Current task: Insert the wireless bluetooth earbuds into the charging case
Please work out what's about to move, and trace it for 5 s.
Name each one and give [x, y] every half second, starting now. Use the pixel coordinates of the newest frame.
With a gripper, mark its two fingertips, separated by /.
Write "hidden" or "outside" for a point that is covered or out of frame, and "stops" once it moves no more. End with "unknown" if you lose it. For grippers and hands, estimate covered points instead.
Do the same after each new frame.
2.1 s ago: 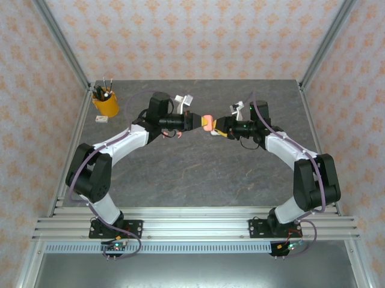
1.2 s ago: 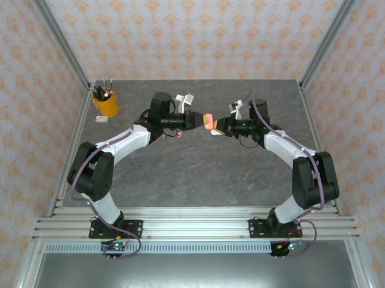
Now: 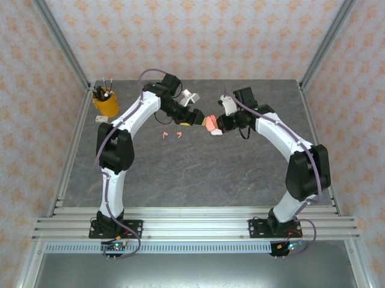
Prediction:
pink charging case: [211, 124] [207, 129] [205, 132] [205, 132] [205, 133] [203, 134] [203, 134] [203, 134] [203, 134] [203, 134] [195, 119]
robot's left gripper: [193, 124]/[204, 124] [196, 126]/[206, 126] [198, 132]/[205, 130] [199, 137]/[203, 135] [199, 139]/[202, 137] [200, 139]/[202, 137] [199, 139]/[201, 137] [199, 140]/[201, 138] [200, 138]/[201, 137] [200, 138]/[201, 137] [193, 124]/[195, 125]
robot's right gripper: [218, 124]/[218, 124] [216, 128]/[216, 128] [212, 131]/[212, 131] [210, 132]/[210, 132] [210, 132]/[210, 132] [208, 134]/[208, 134] [208, 134]/[208, 134] [208, 134]/[208, 134] [209, 134]/[209, 134] [213, 126]/[221, 123] [224, 122]/[234, 122]

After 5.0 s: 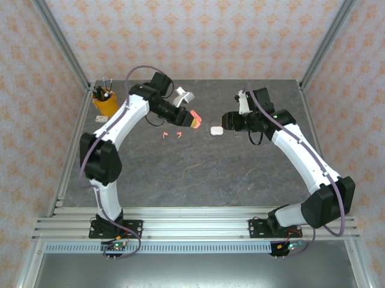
pink charging case: [195, 119] [167, 108] [145, 108] [131, 105] [125, 104] [123, 104] [122, 105] [122, 105] [122, 105] [123, 105] [126, 106]
robot's left gripper: [193, 124]/[195, 125] [169, 112]/[173, 113] [143, 108]/[148, 108] [131, 108]/[136, 108] [125, 107]/[129, 106] [124, 108]/[128, 107] [123, 110]/[127, 109] [122, 110]/[127, 109] [122, 110]/[127, 109] [123, 109]/[127, 108] [127, 109]/[131, 109]
robot's right gripper: [224, 122]/[234, 122] [224, 127]/[234, 131] [198, 122]/[209, 125] [167, 127]/[178, 129] [164, 134]/[175, 135] [160, 131]/[170, 132] [160, 132]/[170, 133] [161, 132]/[169, 133] [165, 135]/[169, 135] [172, 138]/[176, 138] [188, 150]/[191, 150]

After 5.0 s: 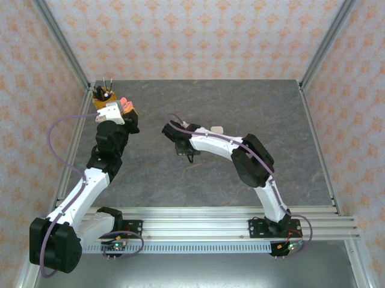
pink charging case: [126, 106] [134, 108] [144, 114] [151, 120] [155, 122] stops
robot's left gripper: [127, 109]/[131, 109] [136, 111]/[140, 110] [146, 121]/[149, 121] [155, 125]/[158, 126] [157, 126]/[160, 127] stops
robot's right gripper: [187, 149]/[190, 149] [194, 159]/[201, 159] [194, 156]/[204, 158] [193, 156]/[203, 159] [193, 156]/[203, 159] [193, 158]/[202, 161] stops

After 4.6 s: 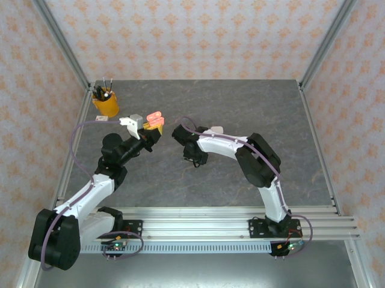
pink charging case: [155, 119] [156, 119] [157, 118] [167, 117] [184, 113] [198, 101] [205, 86] [208, 78] [210, 79] stops
robot's left gripper: [158, 123]/[161, 125] [158, 123]/[161, 124] [158, 122]/[161, 123] [168, 122]/[171, 124] [186, 117]/[188, 119] [200, 106]/[203, 109] [207, 87]/[211, 90] [209, 82]/[212, 85] [212, 83]/[215, 87] stops
robot's right gripper: [193, 158]/[199, 160] [194, 159]/[199, 160] [198, 160]/[202, 161] [204, 142]/[209, 144] [217, 113]/[222, 114] [212, 86]/[217, 88] [210, 76]/[215, 78] [215, 72]/[219, 74] [218, 69]/[222, 71] [211, 73]/[214, 74] [210, 74]/[213, 75]

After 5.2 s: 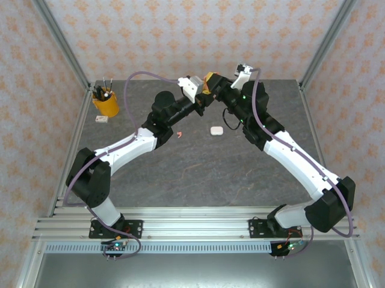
pink charging case: [211, 80] [212, 81] [212, 81] [212, 81] [212, 83] [212, 83] [211, 84] [206, 86] [201, 87] [173, 83] [155, 81]
pink earbud: hidden hidden hidden hidden hidden hidden hidden hidden [198, 91] [171, 87] [154, 86]
robot's left gripper: [212, 84]/[216, 87] [212, 84]/[216, 87] [213, 84]/[216, 87] [212, 85]/[215, 88] [212, 86]/[216, 89] [213, 88]/[216, 91] [213, 88]/[216, 91] [213, 85]/[216, 89] [205, 89]/[208, 92] [172, 86]/[176, 89] [154, 86]/[159, 88]
robot's right gripper: [210, 75]/[213, 76] [211, 77]/[214, 79] [212, 77]/[214, 78] [210, 78]/[213, 79] [210, 81]/[213, 81] [209, 82]/[214, 83] [211, 80]/[217, 82] [215, 79]/[224, 83] [225, 76]/[235, 81] [214, 101]/[226, 107] [186, 123]/[198, 126]

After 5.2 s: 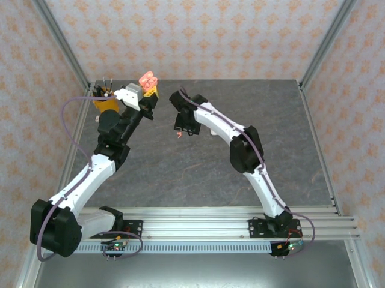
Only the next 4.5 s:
pink earbud: [179, 134] [179, 134] hidden hidden hidden hidden hidden hidden hidden [203, 155]
robot's right gripper: [181, 129]/[193, 132] [176, 131]/[188, 133] [175, 132]/[186, 133] [176, 133]/[184, 133] [183, 136]/[188, 137] [196, 146]/[201, 145] [199, 152]/[206, 152] stops

